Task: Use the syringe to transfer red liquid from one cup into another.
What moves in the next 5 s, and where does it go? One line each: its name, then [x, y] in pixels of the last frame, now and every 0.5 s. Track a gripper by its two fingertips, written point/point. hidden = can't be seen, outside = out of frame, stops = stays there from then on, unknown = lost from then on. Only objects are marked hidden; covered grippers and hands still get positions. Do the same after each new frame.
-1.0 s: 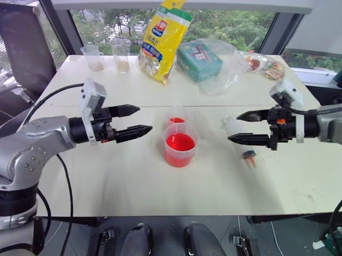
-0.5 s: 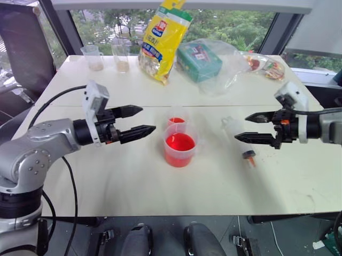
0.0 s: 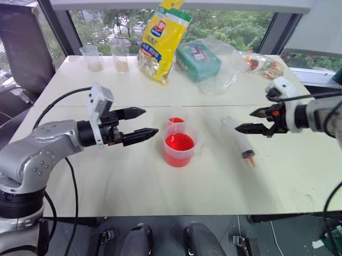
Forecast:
clear syringe with orange tip: [239, 139] [239, 139] [244, 137] [222, 85] [186, 88] [179, 117] [178, 124] [180, 125] [181, 126] [180, 124] [180, 121]
left gripper: [146, 111]/[159, 130] [150, 111]/[162, 131] [148, 112]/[161, 131] [147, 95]/[159, 115] [146, 85]/[158, 105] [155, 94]/[163, 114] [169, 102]/[175, 123] [177, 100]/[185, 117] [178, 101]/[183, 105] [178, 97]/[184, 101] [177, 93]/[183, 98]
right gripper: [249, 114]/[235, 129] [244, 127]/[228, 137] [240, 128]/[228, 134] [220, 78]/[208, 81] [187, 77]/[174, 84] [182, 104]/[167, 114] [181, 110]/[167, 121] [182, 111]/[168, 123] stops

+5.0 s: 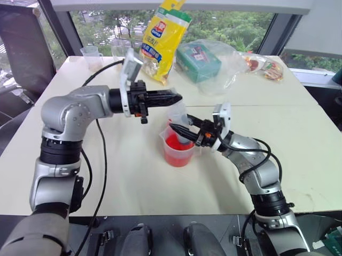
clear syringe with orange tip: [180, 121] [178, 110] [178, 61] [174, 86] [173, 90] [173, 91] [173, 92] [173, 93] [174, 94] [175, 83] [204, 103]
left gripper: [177, 93]/[183, 98] [158, 85]/[167, 101] [143, 82]/[153, 96] [152, 64]/[164, 79] [167, 58]/[178, 68] [173, 59]/[178, 61] [174, 62]/[179, 64] [175, 67]/[180, 69] [175, 69]/[180, 72] [149, 65]/[160, 78] [144, 82]/[156, 97]
right gripper: [183, 113]/[169, 124] [181, 102]/[166, 113] [182, 54]/[166, 59] [178, 78]/[164, 85] [177, 80]/[162, 87] [176, 82]/[162, 90] [177, 82]/[163, 90] [177, 82]/[163, 91] [177, 83]/[163, 92] [178, 73]/[164, 79] [206, 92]/[193, 98]

